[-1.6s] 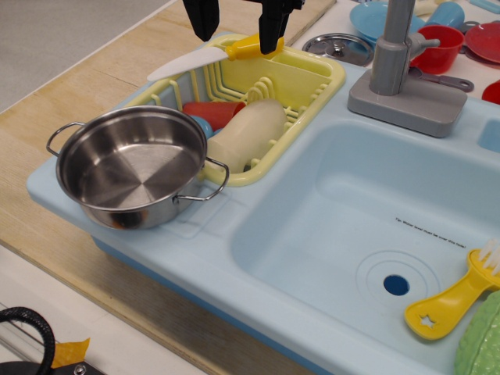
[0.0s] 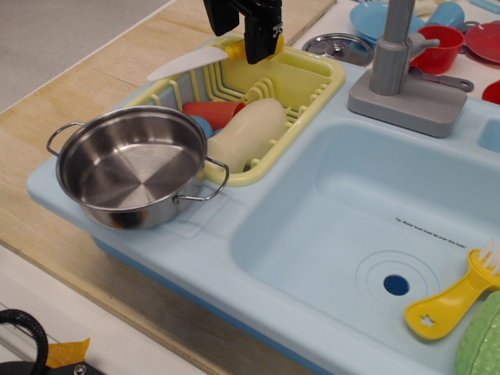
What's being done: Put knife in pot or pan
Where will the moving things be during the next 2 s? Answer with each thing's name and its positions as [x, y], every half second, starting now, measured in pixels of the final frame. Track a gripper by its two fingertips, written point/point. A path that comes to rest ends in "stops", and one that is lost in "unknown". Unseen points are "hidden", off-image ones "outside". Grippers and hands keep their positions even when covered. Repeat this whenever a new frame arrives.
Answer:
yellow-handled toy knife: [216, 56] [213, 36] [211, 15] [186, 19] [151, 54]
black robot gripper: [221, 35]/[255, 63] [226, 21]/[257, 43] [232, 6]/[259, 24] [212, 9]/[242, 27] [179, 37]/[216, 58]

